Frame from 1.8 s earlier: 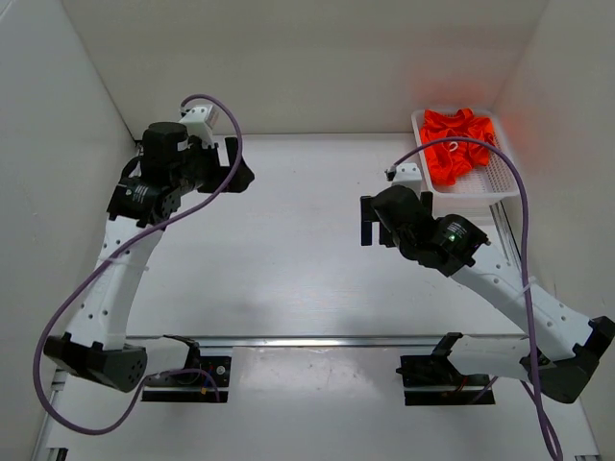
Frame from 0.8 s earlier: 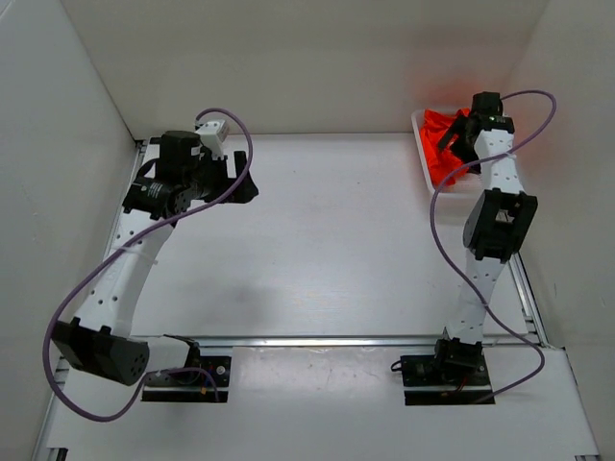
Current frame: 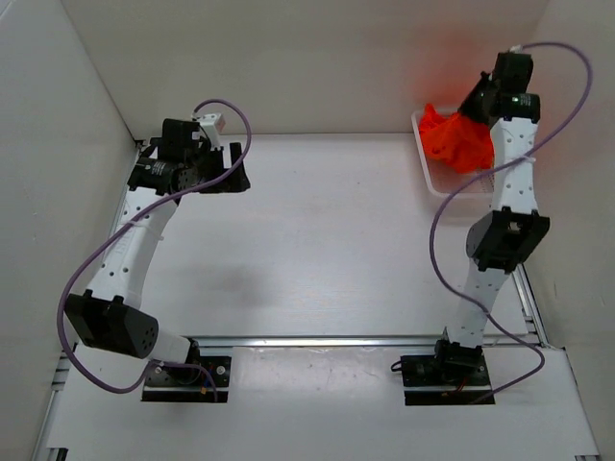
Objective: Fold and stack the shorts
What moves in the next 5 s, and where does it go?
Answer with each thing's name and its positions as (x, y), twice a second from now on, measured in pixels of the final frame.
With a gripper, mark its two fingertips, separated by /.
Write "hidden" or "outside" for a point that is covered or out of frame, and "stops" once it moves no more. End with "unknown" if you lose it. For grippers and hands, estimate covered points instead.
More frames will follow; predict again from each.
orange shorts with white drawstring: (457, 140) (398, 168) (357, 216) (329, 251) (330, 249) (333, 241) (324, 240) (317, 241) stops
robot's left gripper: (218, 185)/(248, 184) (191, 183)/(225, 177) (203, 216)/(234, 207) (263, 282)/(282, 276) (297, 312)/(318, 312) (289, 261)/(289, 261) (226, 180)/(253, 176) (219, 228)/(245, 221) (220, 245)/(246, 236) (236, 240)/(236, 240) (227, 235)/(228, 235)
robot's right gripper: (460, 111)/(460, 111) (394, 55)/(394, 55) (377, 168)/(408, 177) (365, 258)/(395, 264) (367, 269)/(389, 276) (385, 215)/(385, 215) (376, 140)/(404, 145) (387, 209)/(411, 214) (360, 229)/(374, 230) (363, 226)/(378, 226) (363, 225)/(363, 225)

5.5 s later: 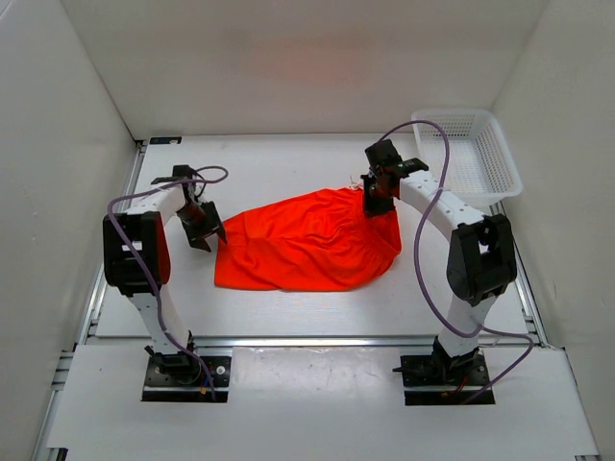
orange shorts with white drawstring: (315, 242) (315, 242) (314, 241) (316, 242) (315, 243) (315, 243) (315, 243) (319, 205) (318, 162) (323, 221) (325, 246)
robot's left gripper: (211, 250)/(226, 242) (219, 251)/(219, 251) (200, 214)/(200, 214) (201, 242)/(221, 231) (214, 244)/(223, 240) (215, 236)/(218, 234) (213, 249)/(235, 238) (227, 220)/(228, 220) (201, 114)/(201, 114) (200, 229)/(223, 214) (211, 283)/(233, 263)
robot's right gripper: (367, 215)/(367, 215) (368, 216)/(368, 216) (374, 204)/(374, 204) (376, 209)/(376, 209) (377, 215)/(377, 215) (378, 215)/(378, 215) (378, 215)/(378, 215) (378, 205)/(378, 205) (397, 105)/(397, 105) (409, 223)/(426, 226) (395, 274)/(417, 290)

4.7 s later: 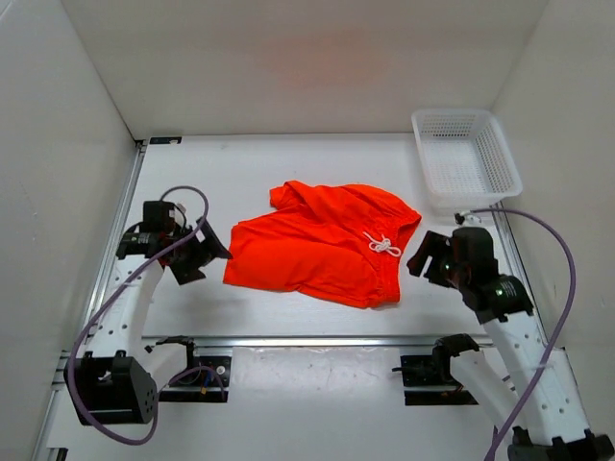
orange shorts with white drawstring: (326, 245) (324, 246) (325, 247) (311, 178) (295, 166) (319, 238) (320, 240) (317, 243) (314, 246) (308, 246) (306, 247)
robot's left gripper: (206, 273)/(230, 255) (214, 291)/(236, 270) (230, 289)/(242, 278) (224, 189)/(224, 189) (191, 142)/(191, 142) (203, 256)/(225, 237) (260, 190)/(279, 184) (284, 189)/(302, 182) (296, 187)/(301, 185) (268, 198)/(268, 198) (240, 208)/(256, 200)
robot's right gripper: (409, 261)/(433, 269) (389, 288)/(409, 306) (381, 293)/(390, 305) (375, 183)/(375, 184) (391, 135)/(391, 136) (392, 264)/(416, 273) (376, 222)/(383, 224) (336, 233)/(349, 234) (331, 248)/(341, 248) (331, 250)/(338, 251) (329, 257)/(354, 256)

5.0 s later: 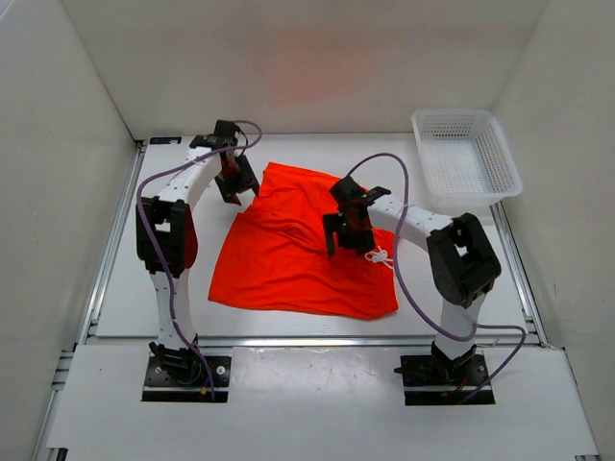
orange shorts with white drawstring: (306, 247) (306, 247) (306, 247) (297, 245) (291, 231) (291, 230) (291, 230) (291, 230) (292, 229) (294, 227) (311, 227)
robot's left gripper: (241, 203)/(257, 195) (249, 184)/(272, 175) (264, 180)/(273, 177) (246, 180)/(246, 180) (219, 172)/(238, 159) (198, 165)/(216, 153) (205, 305)/(230, 284) (217, 320)/(240, 300) (233, 307)/(233, 307) (233, 294)/(233, 294) (227, 264)/(227, 264)
robot's right gripper: (331, 256)/(356, 254) (388, 217)/(411, 225) (394, 220)/(410, 225) (380, 213)/(381, 213) (363, 168)/(385, 173) (356, 177)/(380, 180) (378, 260)/(401, 268) (374, 257)/(398, 267) (375, 250)/(395, 261) (379, 256)/(379, 256) (405, 281)/(405, 281)

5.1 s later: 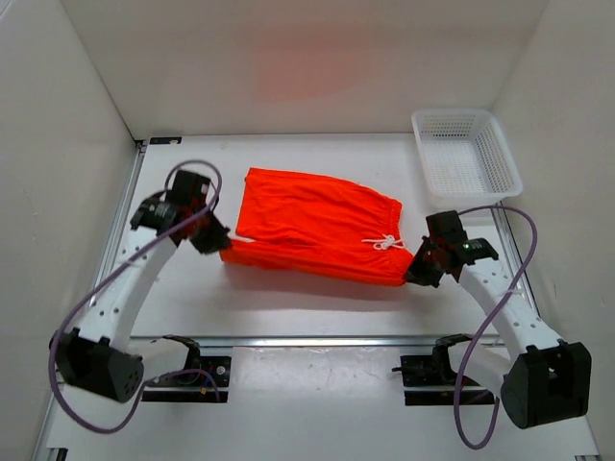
orange shorts with white drawstring: (315, 228) (308, 200) (315, 198) (315, 197) (315, 197) (311, 196) (309, 235) (311, 252) stops
robot's left gripper: (228, 245)/(228, 245) (237, 157)/(237, 157) (223, 183)/(246, 168) (238, 245)/(263, 232) (249, 225)/(266, 214) (242, 218)/(242, 218) (230, 245)/(231, 245) (208, 245)/(227, 233) (220, 254)/(229, 249) (231, 264)/(231, 264) (222, 268)/(237, 259)
robot's right gripper: (407, 278)/(407, 278) (402, 199)/(402, 199) (388, 178)/(410, 190) (385, 221)/(411, 234) (377, 207)/(399, 221) (381, 216)/(382, 217) (386, 254)/(388, 255) (388, 258)/(415, 272) (390, 255)/(400, 260) (399, 256)/(402, 257) (390, 253)/(416, 264)

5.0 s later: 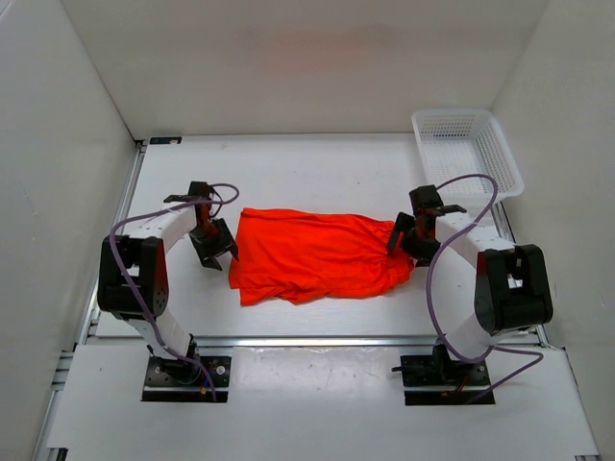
orange shorts with white drawstring: (314, 255) (314, 255) (314, 253) (295, 253) (281, 256) (276, 256) (276, 256) (274, 256) (266, 256) stops
robot's left gripper: (222, 268)/(237, 259) (223, 264)/(234, 257) (234, 263)/(241, 259) (237, 263)/(244, 259) (237, 264)/(244, 259) (196, 243)/(212, 231) (247, 244)/(275, 237) (260, 241)/(262, 240) (219, 262)/(242, 250) (211, 265)/(232, 252) (214, 264)/(233, 252)
robot's right gripper: (390, 253)/(416, 264) (394, 264)/(398, 266) (394, 244)/(400, 245) (334, 223)/(340, 222) (277, 228)/(286, 225) (293, 226)/(321, 224) (332, 248)/(360, 250) (337, 242)/(366, 245) (339, 241)/(369, 244) (306, 258)/(334, 259) (301, 269)/(301, 269)

